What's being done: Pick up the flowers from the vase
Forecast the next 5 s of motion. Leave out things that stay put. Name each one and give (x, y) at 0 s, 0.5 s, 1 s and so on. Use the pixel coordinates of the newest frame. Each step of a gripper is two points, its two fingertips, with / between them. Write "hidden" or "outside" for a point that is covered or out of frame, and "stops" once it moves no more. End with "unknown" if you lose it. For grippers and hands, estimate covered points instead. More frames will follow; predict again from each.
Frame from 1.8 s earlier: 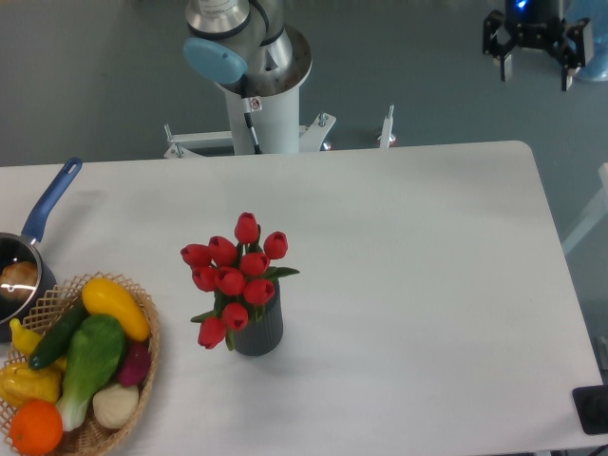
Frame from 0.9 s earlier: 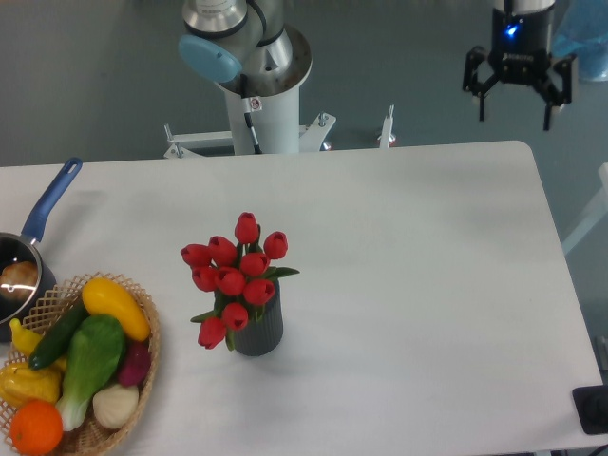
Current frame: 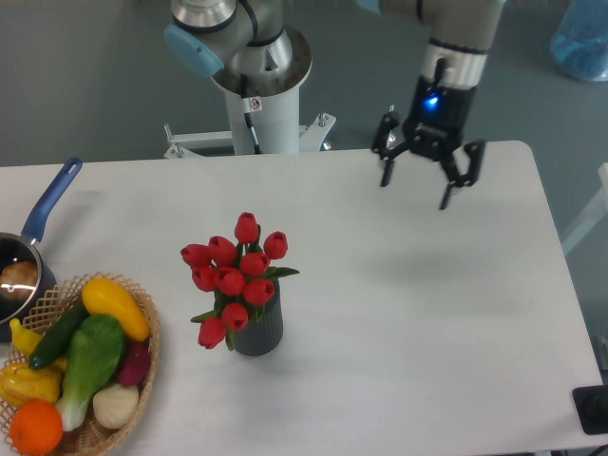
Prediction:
gripper: (439, 204)/(386, 184) (378, 231)/(329, 203) (321, 243)/(279, 209) (297, 249)/(256, 212) (286, 257)/(245, 218) (288, 267)/(246, 228) (297, 275)/(254, 238) (291, 285)/(248, 246) (278, 290)/(237, 250) (266, 297)/(226, 256) (263, 299)/(227, 260)

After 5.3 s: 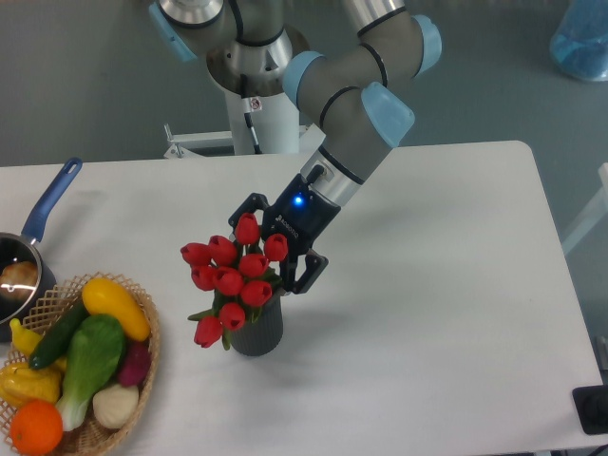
red tulip bouquet: (237, 278) (235, 278) (234, 277) (234, 277) (236, 277) (235, 267) (230, 242) (229, 216) (237, 189) (262, 173) (287, 157)
gripper: (266, 300)/(230, 260) (257, 298)/(221, 257) (256, 299)/(224, 263) (250, 293)/(232, 273) (247, 288)/(239, 278) (245, 281)/(235, 270) (238, 261)/(225, 248) (233, 237)/(219, 224) (243, 212)/(228, 199) (258, 196)/(242, 184) (273, 177)/(256, 165)

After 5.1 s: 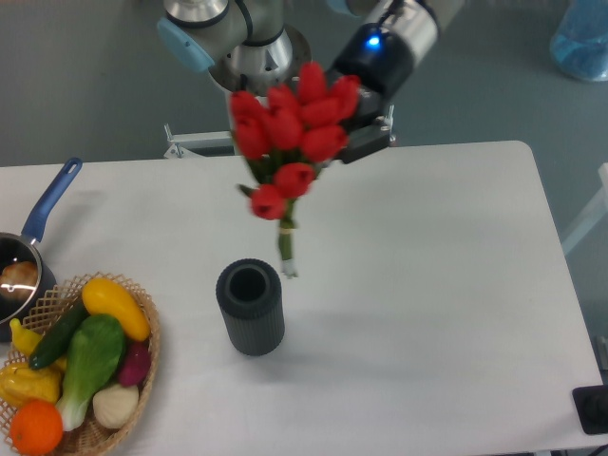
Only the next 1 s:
red tulip bouquet: (293, 154) (399, 169) (437, 173)
gripper: (297, 177)/(279, 166) (417, 186)/(397, 178) (448, 191)/(428, 184)

